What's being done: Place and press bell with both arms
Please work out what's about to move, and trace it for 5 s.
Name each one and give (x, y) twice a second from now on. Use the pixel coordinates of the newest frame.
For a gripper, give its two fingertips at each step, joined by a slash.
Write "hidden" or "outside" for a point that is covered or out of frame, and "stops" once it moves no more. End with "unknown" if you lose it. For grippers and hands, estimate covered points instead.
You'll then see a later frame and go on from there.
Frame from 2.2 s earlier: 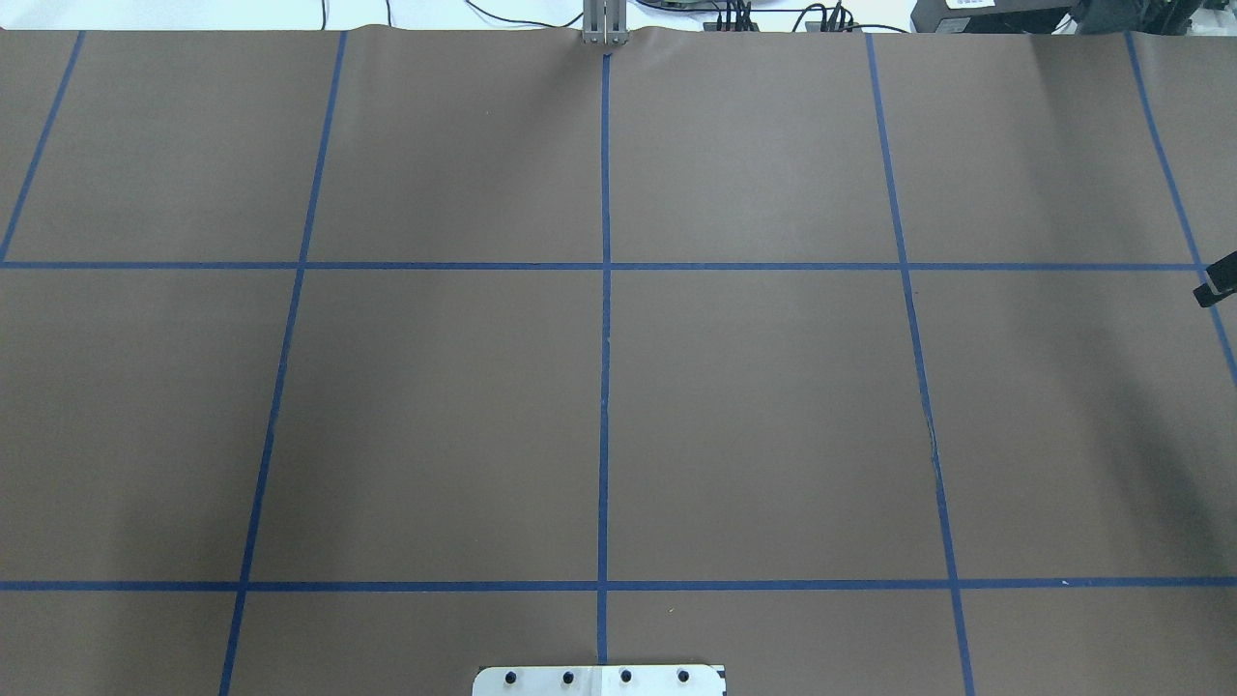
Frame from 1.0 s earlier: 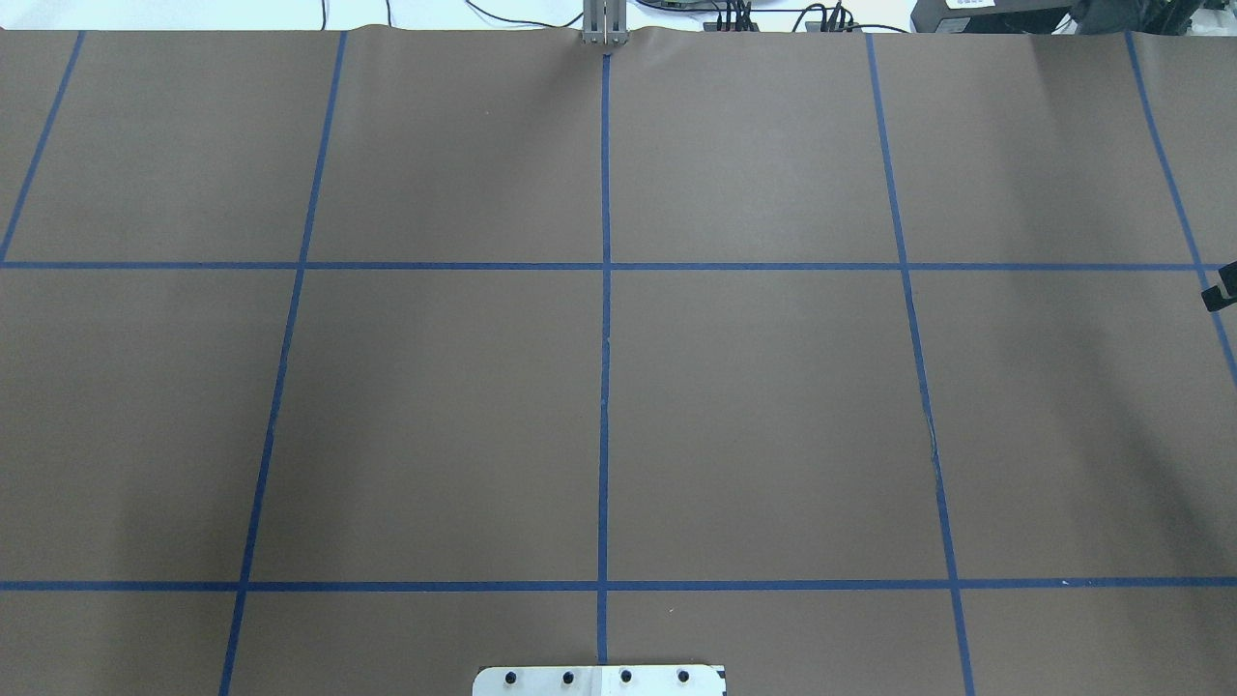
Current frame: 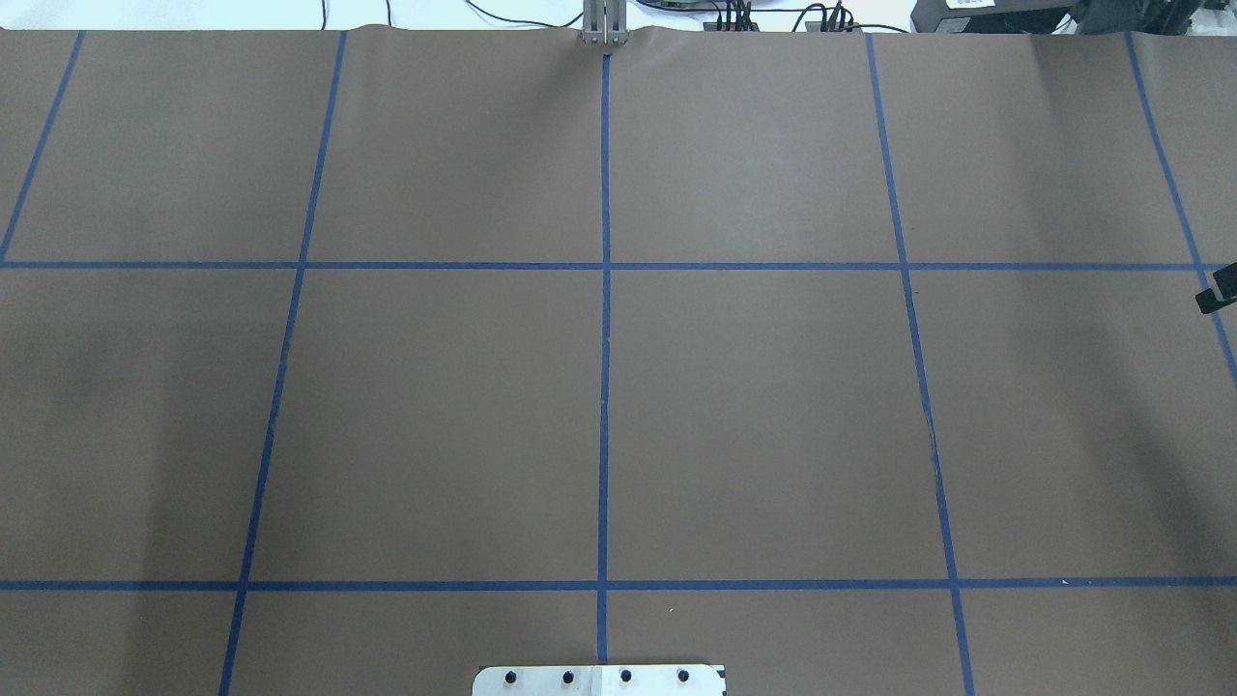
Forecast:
robot's left gripper: outside outside outside outside outside outside outside outside outside outside (89, 455)/(133, 440)
robot's right gripper: (1203, 306)/outside (1193, 303)/outside (1183, 307)/outside (1176, 314)/outside (1175, 323)/outside (1174, 332)/outside (1170, 337)/(1235, 323) (1166, 337)/(1230, 322) (1158, 334)/(1223, 321) stops

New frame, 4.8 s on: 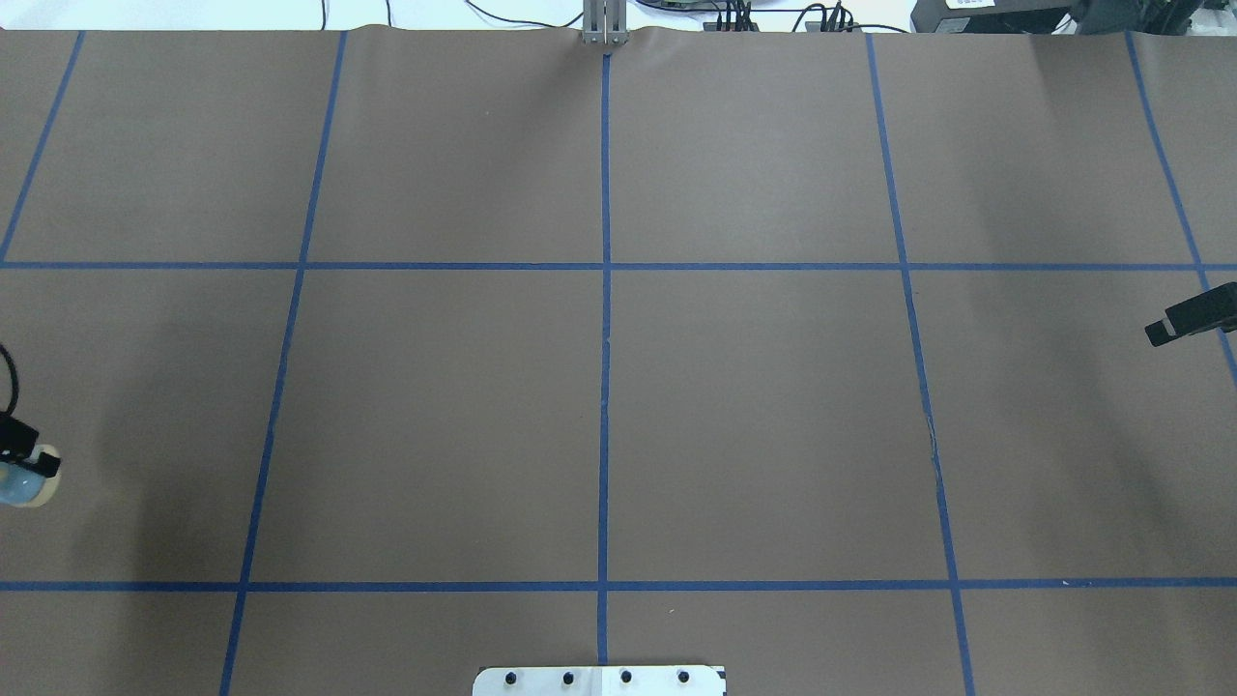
light blue call bell: (27, 478) (233, 409) (439, 370) (529, 368) (590, 373) (613, 376) stops
robot's left gripper: (7, 486)/(51, 475) (217, 418)/(261, 399) (418, 375)/(470, 355) (569, 374)/(619, 358) (592, 386)/(640, 372) (587, 385)/(634, 372) (584, 386)/(632, 373) (585, 388)/(633, 376) (582, 386)/(638, 371) (570, 362)/(629, 345) (441, 352)/(504, 337)
robot's right gripper: (1152, 337)/(1217, 324) (1148, 336)/(1212, 324) (1138, 337)/(1202, 324) (1124, 333)/(1187, 321) (1117, 334)/(1180, 321) (1107, 333)/(1170, 321) (1104, 333)/(1167, 321) (1103, 334)/(1166, 322) (1087, 326)/(1151, 316) (1008, 300)/(1075, 294) (831, 318)/(900, 308)

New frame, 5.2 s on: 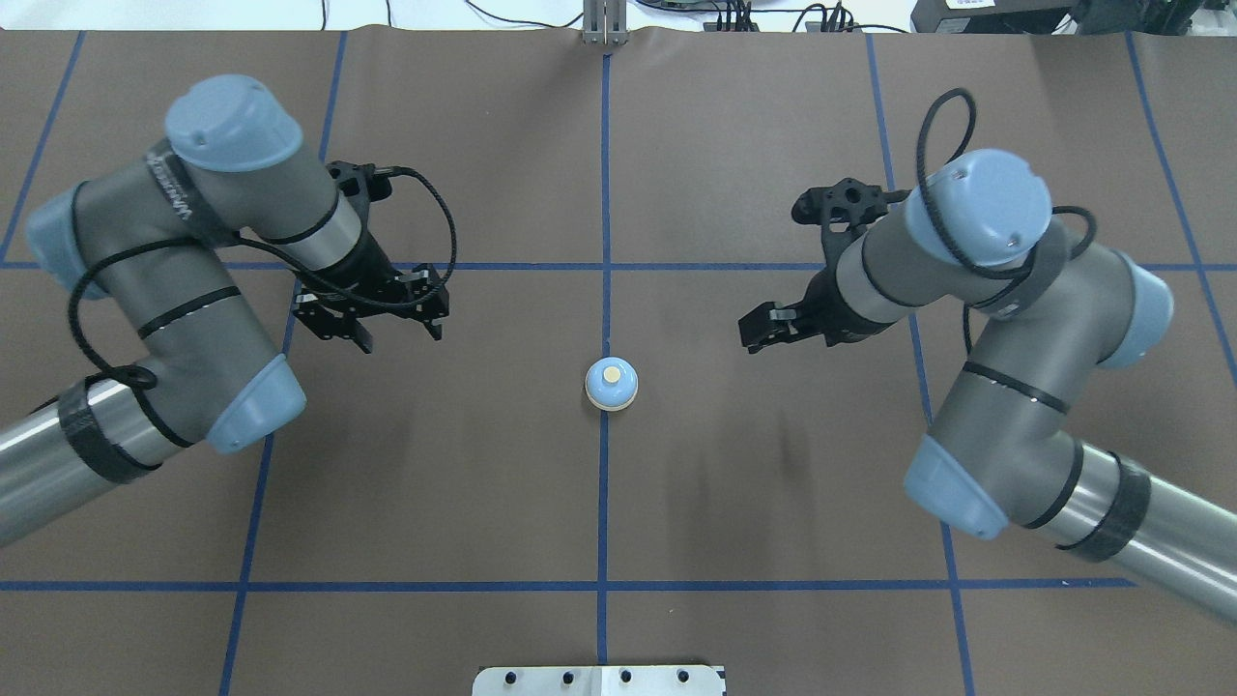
robot's left gripper: (375, 347)/(438, 335) (272, 347)/(335, 339) (253, 346)/(317, 340) (252, 346)/(316, 340) (250, 348)/(314, 341) (249, 348)/(313, 341) (243, 345)/(307, 339) (149, 349)/(213, 352) outside/(18, 343) outside outside
robot's right gripper: (752, 344)/(823, 337) (620, 361)/(681, 369) (613, 373)/(619, 373) (614, 374)/(614, 374) (616, 381)/(616, 381) (621, 377)/(621, 377) (725, 348)/(725, 348) (917, 315)/(917, 315) (1176, 314)/(1202, 310) outside outside

